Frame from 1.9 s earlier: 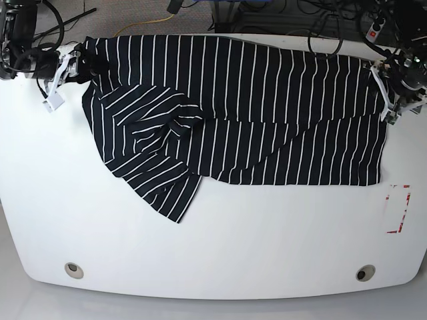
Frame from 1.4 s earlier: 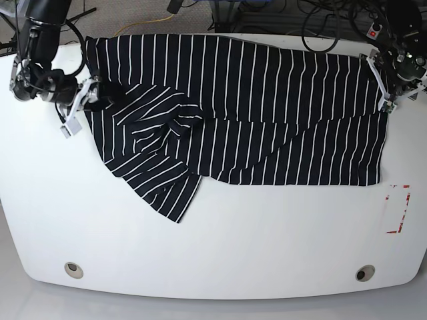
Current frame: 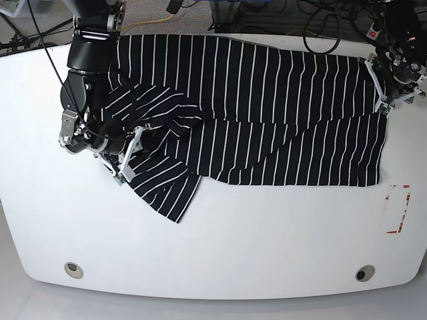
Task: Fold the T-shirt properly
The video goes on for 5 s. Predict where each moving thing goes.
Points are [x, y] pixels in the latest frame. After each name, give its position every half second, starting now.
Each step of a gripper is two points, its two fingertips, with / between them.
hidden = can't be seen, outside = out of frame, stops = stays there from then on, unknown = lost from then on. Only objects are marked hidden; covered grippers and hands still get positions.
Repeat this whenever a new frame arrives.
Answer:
robot's left gripper: [389, 99]/[371, 89] [391, 99]/[372, 89] [391, 98]/[372, 88] [388, 118]/[368, 107] [385, 99]/[366, 91] [383, 84]/[364, 76] [387, 77]/[368, 67] [390, 101]/[370, 90] [393, 153]/[371, 145] [386, 178]/[364, 172] [385, 175]/[364, 170]
robot's right gripper: [152, 148]/[144, 151] [141, 173]/[140, 174] [152, 175]/[126, 184] [95, 133]/[70, 142] [95, 74]/[69, 83] [98, 67]/[83, 72] [81, 79]/[66, 85] [88, 107]/[67, 116] [102, 171]/[81, 176] [128, 192]/[108, 197] [140, 192]/[121, 195]

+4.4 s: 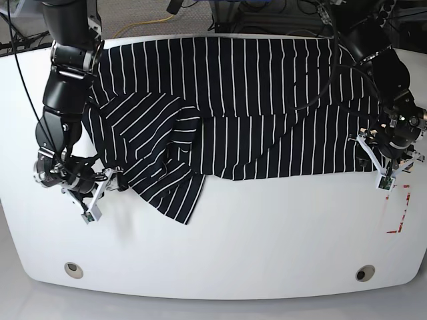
black T-shirt with white stripes: [228, 113] [228, 113] [228, 113] [228, 113] [228, 113] [231, 122] [235, 136] [238, 144] [234, 128] [240, 118] [241, 115]
robot's left gripper: [387, 176]/[365, 170] [385, 176]/[364, 171] [391, 173]/[370, 167] [400, 175]/[369, 167] [397, 172]/[370, 170] [377, 171]/[370, 171] [382, 188]/[381, 188] [391, 186]/[390, 186] [398, 144]/[397, 144] [394, 109]/[392, 108] [406, 109]/[386, 100]
robot's right gripper: [121, 189]/[100, 194] [136, 193]/[117, 195] [163, 195]/[144, 198] [155, 193]/[154, 194] [155, 193]/[154, 194] [155, 194]/[154, 194] [140, 216]/[139, 217] [121, 220]/[120, 221] [102, 178]/[101, 179] [109, 134]/[107, 134] [102, 108]/[81, 115]

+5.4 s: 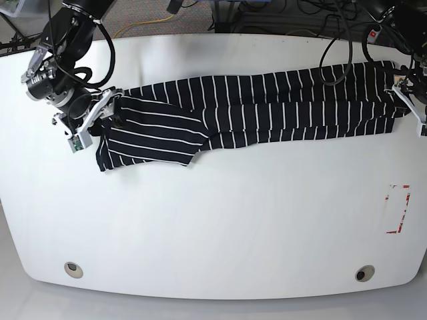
black T-shirt with white stripes: [244, 115] [245, 114] [245, 114] [245, 115] [245, 115] [246, 115] [242, 124] [220, 128] [211, 129] stops
robot's left gripper: [424, 119]/[403, 116] [410, 107]/[391, 106] [419, 104]/[401, 109] [401, 104]/[382, 108] [395, 106]/[375, 108] [382, 106]/[379, 106] [378, 125]/[375, 125] [311, 135]/[308, 134] [274, 139]/[272, 138] [241, 146]/[228, 134] [259, 168]/[242, 152]
robot's right gripper: [120, 127]/[100, 133] [131, 124]/[112, 128] [133, 127]/[114, 132] [138, 126]/[119, 130] [137, 126]/[119, 130] [135, 128]/[121, 131] stops

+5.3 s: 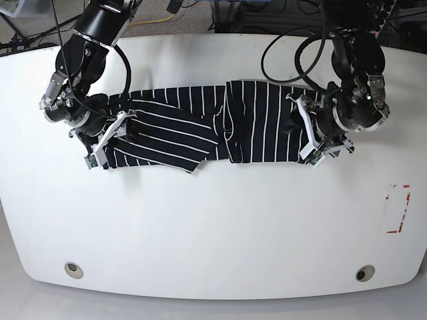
black T-shirt with white stripes: [209, 125] [210, 125] [210, 124] [208, 125] [215, 132] [225, 135] [228, 135] [226, 135] [228, 135] stops
robot's left gripper: [301, 149]/[284, 135] [307, 122]/[291, 110] [315, 149]/[298, 136] [310, 138]/[293, 128] [285, 144]/[268, 135] [276, 143]/[259, 134] [276, 143]/[259, 134] [271, 143]/[254, 134] [303, 157]/[285, 151] [379, 138]/[361, 133] [383, 134]/[365, 130]
robot's right gripper: [132, 139]/[115, 142] [109, 141]/[86, 137] [139, 142]/[119, 138] [136, 138]/[134, 138] [160, 154]/[157, 155] [223, 152]/[221, 153] [229, 144]/[224, 148] [246, 149]/[236, 154] [261, 142]/[243, 154] [235, 132]/[216, 148] [285, 91]/[269, 112]

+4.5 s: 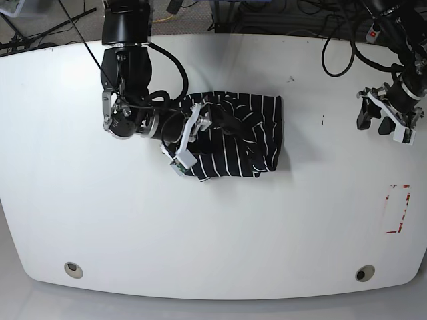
black T-shirt with white stripes: [228, 135] [229, 133] [230, 133] [230, 133] [229, 132] [229, 132] [234, 138] [245, 144] [261, 146] [260, 145] [282, 143]
robot's left gripper: [379, 138]/[361, 133] [383, 134]/[365, 130] [372, 142]/[353, 134] [303, 137]/[286, 121] [258, 130]/[243, 111] [265, 113]/[252, 96] [284, 152]/[271, 138] [311, 189]/[296, 174] [295, 178]/[279, 162] [274, 167]/[245, 158] [310, 163]/[282, 156]
robot's right gripper: [235, 132]/[216, 148] [285, 91]/[269, 112] [279, 126]/[261, 146] [249, 165]/[238, 173] [185, 178]/[177, 183] [194, 170]/[185, 176] [176, 150]/[167, 157] [191, 125]/[183, 134] [227, 114]/[220, 124] [200, 128]/[192, 136] [167, 140]/[158, 147]

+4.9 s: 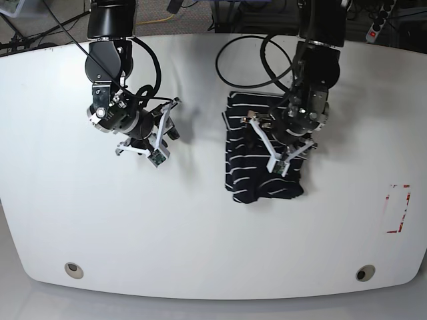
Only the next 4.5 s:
black T-shirt with white stripes: [265, 147] [330, 133] [395, 119] [412, 115] stops
robot's left gripper: [280, 160]/[251, 151] [388, 153]/[363, 145] outside/[409, 117] [397, 167]/[370, 153] [349, 170]/[316, 169] [337, 109]/[303, 107] [333, 38]/[300, 35] outside outside [320, 5]/[296, 2]
robot's right gripper: [175, 138]/[166, 145] [165, 147]/[155, 154] [166, 147]/[156, 154] [162, 161]/[151, 168] [125, 170]/[114, 175] [121, 112]/[111, 115] [116, 52]/[106, 54] [113, 4]/[104, 4] outside [161, 10]/[152, 9]

